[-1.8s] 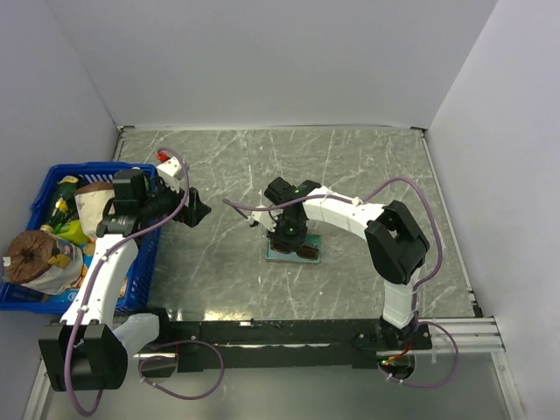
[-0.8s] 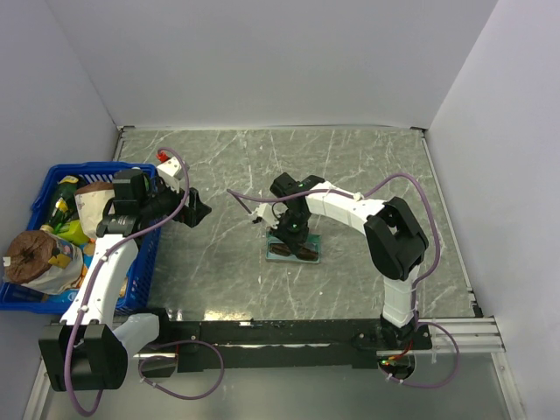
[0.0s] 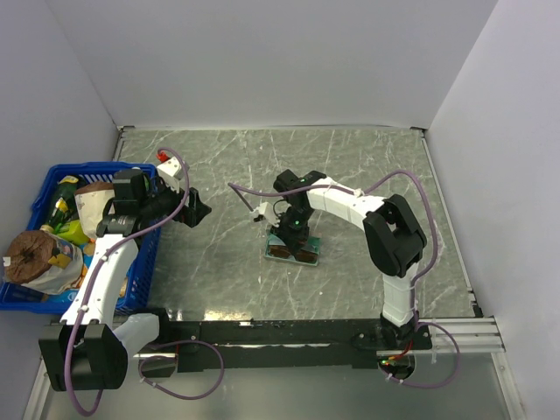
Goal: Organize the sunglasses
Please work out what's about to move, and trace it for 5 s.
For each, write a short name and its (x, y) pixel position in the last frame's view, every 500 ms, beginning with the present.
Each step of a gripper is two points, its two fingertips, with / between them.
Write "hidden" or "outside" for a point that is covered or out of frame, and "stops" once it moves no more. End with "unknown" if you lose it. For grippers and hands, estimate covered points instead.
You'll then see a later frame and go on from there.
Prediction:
brown-lensed sunglasses: (292, 255) (293, 254) (294, 249) (294, 247) (294, 246) hidden hidden hidden hidden (287, 228) (284, 225)
grey glasses case with teal lining: (293, 249) (293, 248) (294, 246) (294, 245) (294, 245) (294, 247) (294, 248) (293, 246) (290, 240) (287, 232) (283, 223)
robot's left gripper: (188, 194)/(210, 208) (188, 194)/(210, 208) (189, 195)/(210, 209) (189, 195)/(210, 209) (189, 195)/(210, 209) (197, 185)/(218, 200) (256, 173)/(274, 190) (260, 184)/(278, 201) (251, 191)/(270, 206) (238, 190)/(257, 204) (240, 192)/(259, 204)
robot's right gripper: (293, 254)/(293, 254) (293, 256)/(294, 252) (293, 250)/(295, 242) (296, 251)/(298, 240) (295, 253)/(297, 241) (299, 261)/(298, 248) (307, 280)/(304, 267) (307, 279)/(305, 267) (304, 270)/(302, 257) (298, 249)/(297, 236) (306, 237)/(308, 224)

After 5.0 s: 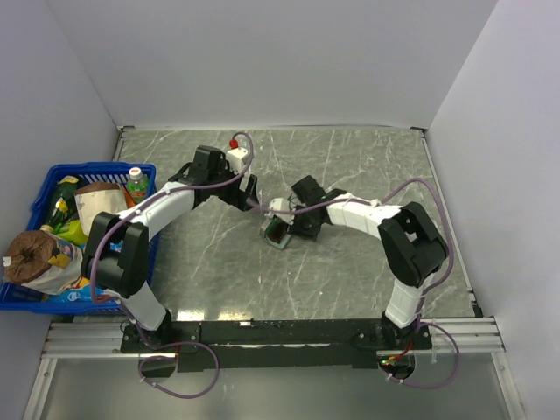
robot's left gripper: (239, 192)/(259, 204) (251, 189)/(268, 198) (260, 194)/(272, 201) (266, 199)/(276, 204) (270, 203)/(275, 206) (272, 208)/(277, 210) (275, 210)/(278, 211) stops
robot's right gripper: (305, 238)/(307, 225) (306, 234)/(313, 222) (300, 234)/(309, 230) (296, 232)/(301, 232) stops

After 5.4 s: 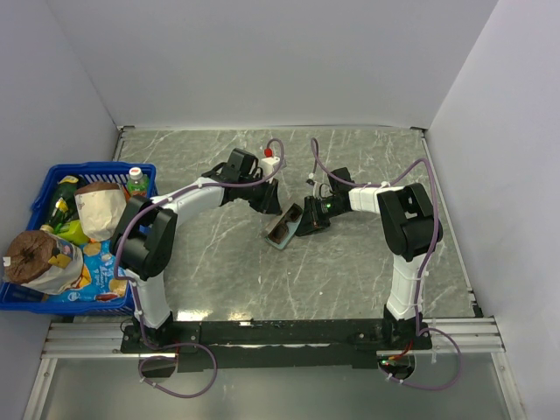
grey glasses case with teal lining: (284, 224) (284, 225) (284, 225) (285, 225) (285, 226) (284, 224) (283, 222) (284, 218) (285, 214) stops
robot's left gripper: (280, 212)/(282, 213) (281, 213)/(283, 214) (282, 214)/(284, 215) (287, 218)/(288, 219) (284, 227)/(289, 230) (269, 212)/(285, 227) (274, 214)/(289, 235) (264, 221)/(279, 243) (255, 208)/(271, 230) (250, 200)/(267, 221) (183, 157)/(212, 170)
robot's right gripper: (296, 233)/(298, 234) (296, 233)/(298, 234) (296, 233)/(298, 234) (296, 233)/(298, 234) (296, 232)/(299, 233) (308, 210)/(318, 208) (327, 203)/(349, 193) (328, 204)/(350, 192) (328, 206)/(350, 194) (332, 203)/(355, 191) (369, 188)/(403, 177)

